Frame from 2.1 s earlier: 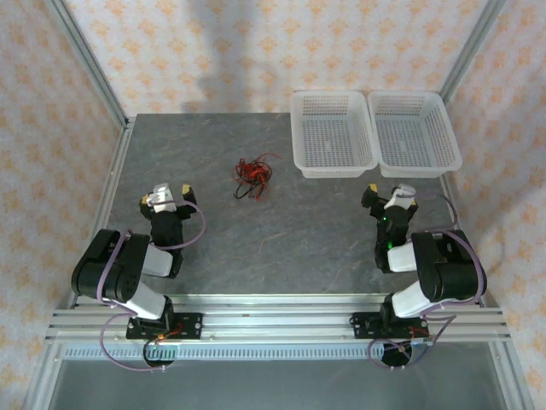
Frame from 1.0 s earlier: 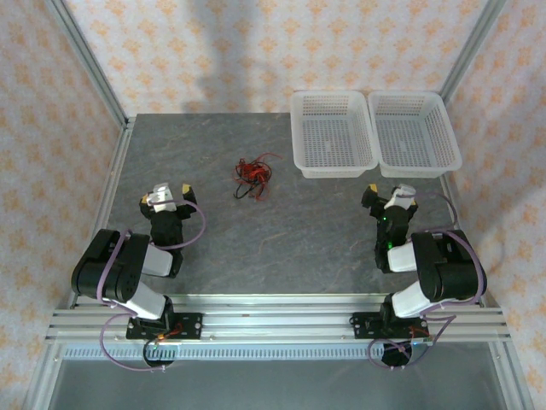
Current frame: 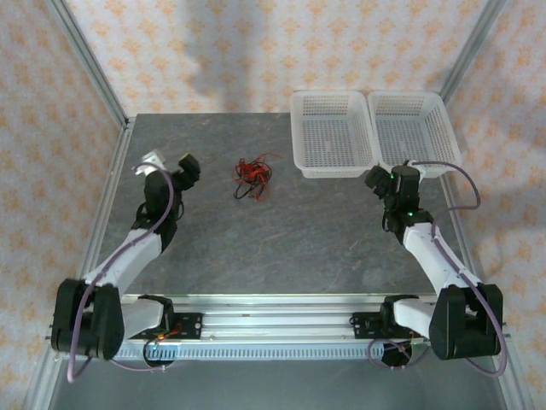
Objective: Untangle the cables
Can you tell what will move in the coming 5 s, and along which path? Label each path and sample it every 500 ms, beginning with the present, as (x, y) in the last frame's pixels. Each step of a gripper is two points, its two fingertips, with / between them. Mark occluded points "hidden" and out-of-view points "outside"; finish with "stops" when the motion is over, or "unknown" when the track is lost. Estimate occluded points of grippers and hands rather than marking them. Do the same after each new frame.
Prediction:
tangle of red and black cables: (253, 176) (254, 177) (255, 178) (254, 181) (255, 206) (259, 214) (263, 222) (266, 225) (264, 229) (262, 232) (260, 233)
single red cable: (255, 173) (256, 174) (257, 175) (257, 178) (258, 202) (261, 211) (264, 220) (268, 221) (267, 225) (265, 229) (262, 230)
robot's left gripper: (164, 170)/(187, 156) (222, 160)/(245, 151) (236, 170)/(257, 163) (244, 175)/(245, 174) (243, 203)/(244, 203) (248, 218)/(250, 218) (249, 220)/(250, 219) (247, 222)/(249, 222) (226, 210)/(251, 206) (232, 221)/(258, 223) (236, 225)/(256, 227)
robot's right gripper: (377, 173)/(400, 188) (367, 189)/(390, 203) (361, 191)/(385, 205) (346, 194)/(369, 206) (307, 206)/(327, 219) (269, 215)/(289, 230) (271, 224)/(274, 225) (280, 227)/(281, 227) (283, 233)/(283, 233) (279, 232)/(279, 232) (273, 229)/(274, 229)

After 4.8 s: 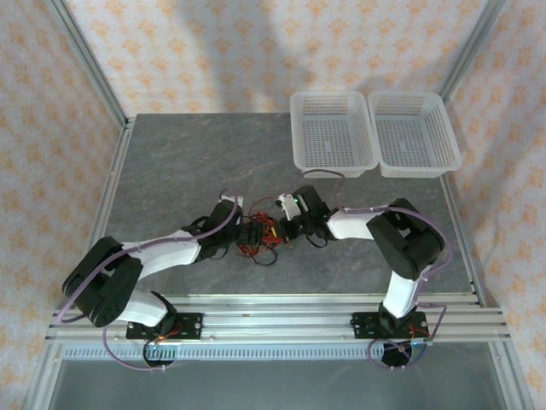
tangle of red and black cables: (260, 233) (259, 233) (258, 232) (256, 231) (255, 231) (255, 231) (254, 230) (270, 226) (273, 226) (275, 225) (283, 225)
single red cable: (263, 230) (261, 230) (259, 229) (256, 228) (256, 228) (255, 228) (255, 227) (271, 224) (273, 224) (276, 223) (284, 222)
robot's left gripper: (234, 225)/(259, 227) (250, 222)/(251, 222) (245, 228)/(246, 228) (243, 229)/(244, 229) (242, 231)/(243, 231) (239, 231)/(240, 230) (234, 223)/(235, 222) (212, 219)/(231, 212) (232, 217)/(257, 213) (246, 235)/(269, 233) (242, 235)/(263, 231)
robot's right gripper: (275, 231)/(276, 231) (271, 226)/(271, 226) (276, 222)/(294, 224) (268, 224)/(283, 232) (259, 223)/(272, 230) (268, 229)/(269, 229) (269, 227)/(269, 226) (284, 224)/(297, 224) (285, 217)/(305, 220) (291, 215)/(303, 216) (305, 226)/(305, 226)

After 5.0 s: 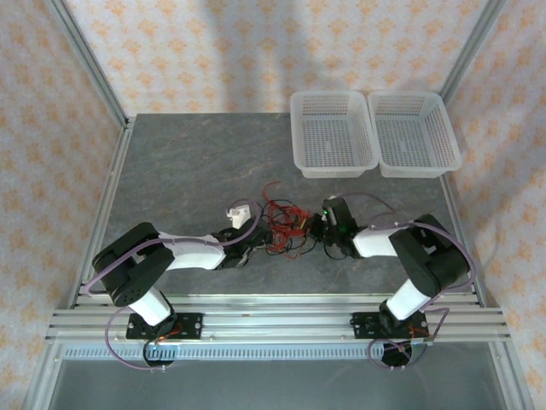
tangle of red and black cables: (283, 225) (286, 232) (267, 226) (259, 224) (259, 224) (264, 224) (274, 230) (279, 231) (260, 225) stops
single red cable: (284, 222) (288, 228) (270, 223) (263, 220) (263, 220) (267, 220) (277, 225) (283, 227) (267, 222) stops
robot's left gripper: (242, 235)/(263, 231) (241, 234)/(261, 228) (218, 227)/(243, 218) (215, 220)/(242, 214) (224, 243)/(249, 237) (226, 242)/(248, 236) (225, 242)/(246, 235) (224, 238)/(245, 234) (209, 217)/(233, 211) (213, 212)/(239, 205) (221, 226)/(247, 222)
robot's right gripper: (305, 226)/(305, 226) (310, 241)/(310, 241) (312, 233)/(324, 242) (300, 220)/(321, 222) (274, 220)/(295, 218) (286, 223)/(290, 223) (300, 237)/(300, 237) (308, 240)/(308, 240) (307, 228)/(321, 233) (304, 221)/(324, 225) (279, 228)/(301, 230)

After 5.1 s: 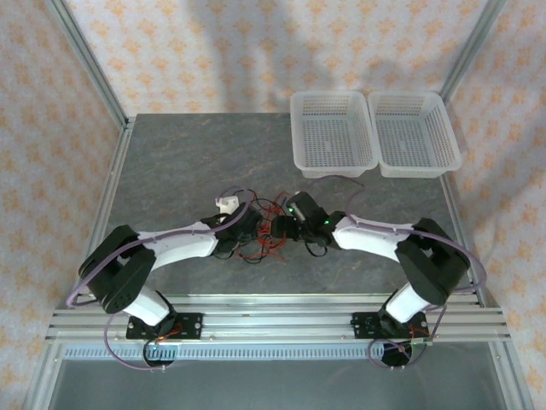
tangle of red and black cables: (260, 225) (264, 225) (252, 232) (251, 233) (251, 233) (255, 234) (260, 236) (266, 236) (267, 236) (268, 235) (273, 235)
single red cable: (267, 222) (270, 221) (263, 228) (262, 229) (262, 229) (267, 230) (277, 232) (288, 234) (290, 234) (292, 234) (297, 234)
robot's left gripper: (222, 228)/(247, 225) (214, 231)/(238, 225) (196, 235)/(221, 226) (204, 222)/(230, 214) (211, 226)/(236, 220) (212, 234)/(236, 227) (210, 233)/(234, 225) (194, 230)/(219, 222) (205, 206)/(232, 199) (238, 229)/(266, 229) (239, 246)/(267, 246)
robot's right gripper: (276, 229)/(298, 230) (293, 232)/(295, 232) (310, 242)/(313, 243) (276, 214)/(299, 217) (267, 229)/(295, 228) (275, 230)/(295, 229) (299, 233)/(300, 233) (314, 236)/(319, 238) (304, 224)/(324, 230) (305, 228)/(330, 232) (311, 238)/(334, 242)

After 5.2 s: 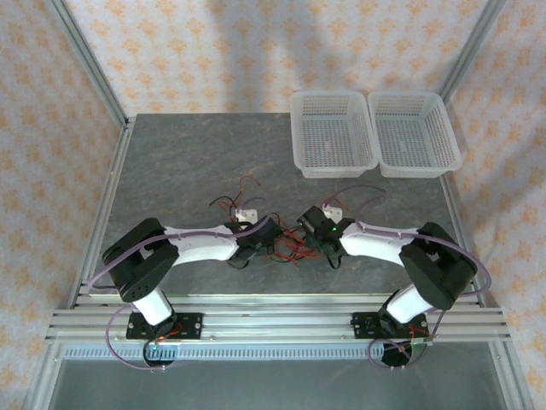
tangle of red and black cables: (276, 235) (279, 229) (276, 226) (272, 224) (268, 222) (267, 222) (267, 222) (267, 222) (267, 222) (265, 219) (263, 216)
single red cable: (300, 233) (299, 231) (295, 226) (291, 221) (287, 217) (286, 217) (286, 217) (286, 217) (287, 215) (292, 206) (296, 197)
robot's left gripper: (235, 243)/(263, 241) (210, 233)/(237, 226) (190, 229)/(217, 220) (179, 224)/(207, 213) (174, 221)/(202, 210) (181, 213)/(211, 201) (198, 213)/(227, 205) (208, 209)/(237, 202) (225, 206)/(254, 205) (261, 206)/(289, 219) (267, 198)/(294, 207)
robot's right gripper: (315, 238)/(334, 241) (333, 233)/(334, 234) (338, 230)/(345, 232) (338, 229)/(354, 233) (340, 223)/(359, 229) (321, 212)/(338, 217) (296, 220)/(310, 224) (295, 220)/(307, 224) (301, 214)/(301, 214) (299, 182)/(299, 182) (303, 157)/(303, 157)

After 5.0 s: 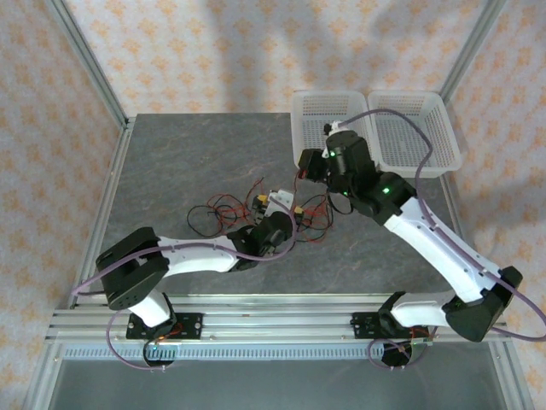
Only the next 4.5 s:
tangle of red and black cables: (263, 216) (255, 216) (248, 215) (241, 215) stops
single red cable: (296, 197) (314, 158) (333, 118) (355, 90) (377, 103) (350, 89) (372, 77) (380, 97) (384, 124) (388, 141)
robot's left gripper: (267, 197)/(294, 207) (238, 204)/(265, 204) (222, 217)/(247, 215) (220, 222)/(246, 219) (222, 223)/(251, 219) (224, 204)/(255, 201) (220, 203)/(251, 199) (218, 204)/(250, 201) (217, 202)/(249, 199) (217, 197)/(250, 193)
robot's right gripper: (303, 156)/(303, 156) (340, 107)/(340, 107) (379, 47)/(379, 47) outside outside outside outside outside (424, 79)/(424, 79) (404, 113)/(404, 113)

